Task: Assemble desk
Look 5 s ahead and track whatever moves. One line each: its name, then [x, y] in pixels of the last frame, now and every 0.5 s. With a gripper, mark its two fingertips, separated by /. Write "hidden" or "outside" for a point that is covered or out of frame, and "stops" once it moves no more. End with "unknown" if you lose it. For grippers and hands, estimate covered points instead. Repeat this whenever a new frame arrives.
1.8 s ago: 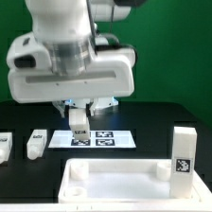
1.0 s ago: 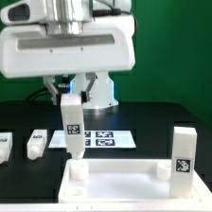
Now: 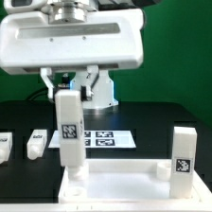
white desk leg: [71, 133] [78, 146] [72, 150] [72, 153] [72, 156] [73, 159] [73, 159] [72, 159] [73, 160] [77, 161] [78, 161]
white desk leg: [183, 162] [183, 162] [183, 162] [181, 161] [178, 160] [176, 159] [176, 159] [176, 159] [178, 158] [179, 157] [180, 156]
white desk top: [128, 184] [128, 184] [128, 184] [126, 184] [123, 183] [121, 182] [121, 182] [122, 182] [123, 182] stops
gripper: [60, 101]/[80, 100] [68, 114]/[88, 114] [64, 119]/[83, 119] [67, 123]/[86, 123] [64, 132]/[82, 132] [56, 131]/[96, 131] [53, 136]/[96, 134] [58, 139]/[84, 139] [68, 138]/[81, 142] [76, 139]/[80, 145] [61, 139]/[94, 144]

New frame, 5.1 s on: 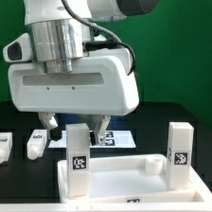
gripper: [59, 140]/[94, 144] [53, 141]/[95, 141] [67, 140]/[82, 142] [72, 141]/[70, 147] [75, 140]/[86, 148] [68, 139]/[98, 143] [58, 142]/[93, 141] [68, 140]/[80, 143] [77, 139]/[75, 145] [74, 136]/[92, 141] [63, 139]/[100, 140]

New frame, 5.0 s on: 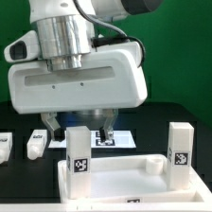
white desk leg: [79, 163] [78, 163] [77, 163] [73, 162] [70, 161] stops
white desk leg: [180, 156] [180, 156] [184, 160] [180, 162] [177, 163] stops
white desk top: [124, 181] [124, 181] [128, 183] [125, 184] [122, 183] stops
gripper: [63, 139]/[100, 140] [59, 143]/[95, 141] [76, 141]/[89, 144] [81, 141]/[82, 146] [87, 141]/[78, 147] [95, 136]/[82, 142] [109, 119]/[87, 130] [133, 106]/[119, 117] [134, 108]/[122, 119] [123, 127]/[118, 142] [121, 131]/[117, 147]

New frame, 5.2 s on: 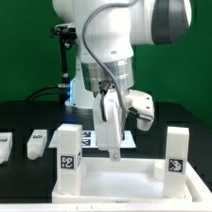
white desk leg: [69, 159] [69, 159] [70, 160] [70, 160] [70, 160] [71, 161] [78, 162] [94, 161] [127, 162] [137, 159] [148, 157]
white desk leg: [176, 162] [176, 162] [177, 162] [177, 162] [177, 162] [179, 163] [177, 158] [169, 146] [156, 135] [150, 133] [143, 130]
white desk top: [122, 183] [122, 183] [123, 183] [123, 183] [123, 183] [123, 184] [121, 182] [114, 176] [113, 176] [116, 175] [119, 175]
gripper: [120, 140]/[117, 157] [123, 159]/[122, 177] [126, 154]/[125, 177] [122, 158]/[119, 176] [124, 158]/[122, 178] [124, 164]/[123, 172] [124, 159]/[125, 161] [102, 157]/[104, 159] [82, 159]/[85, 159] [78, 164]/[80, 164] [77, 166]/[77, 166]

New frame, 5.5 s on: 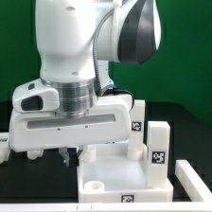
white desk leg: [158, 155] [158, 155] [158, 155] [158, 155] [158, 155] [158, 155] [158, 155] [151, 157] [146, 160] [166, 155] [162, 146]
white desk leg: [136, 128] [136, 128] [136, 128] [136, 128] [136, 128] [136, 128] [136, 128] [138, 130] [140, 132] [134, 129] hidden
white desk top: [122, 175] [122, 175] [122, 175] [122, 175] [122, 175] [122, 175] [122, 175] [117, 176] [113, 178] [123, 177] [116, 173]
gripper: [73, 165]/[73, 165] [74, 166]/[74, 166] [74, 166]/[74, 166] [71, 166]/[76, 166] [57, 161]/[90, 161] [54, 167]/[90, 168] [54, 172]/[90, 173] [57, 174]/[87, 175] [71, 174]/[74, 174] [79, 177]/[83, 177] [84, 174]/[87, 174]

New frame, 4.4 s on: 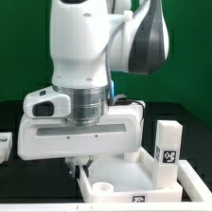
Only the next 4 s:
white desk leg: [167, 154] [163, 149] [158, 135] [157, 126] [160, 133] [165, 139] [160, 139] [164, 140] [168, 142]
white desk leg: [134, 129] [133, 129] hidden hidden [74, 135] [78, 139] [73, 140] [77, 141] [80, 142]
white desk top: [124, 177] [118, 174] [109, 168] [109, 167] [113, 177] [120, 182] [121, 181] [125, 182] [129, 184]
gripper: [78, 176]/[82, 176] [78, 176]/[81, 175] [87, 178]/[89, 177] [113, 186]/[113, 185] [118, 187]/[118, 185] [126, 194]/[126, 192] [128, 192]/[127, 191] [135, 195]/[135, 194] [135, 197]/[135, 196]

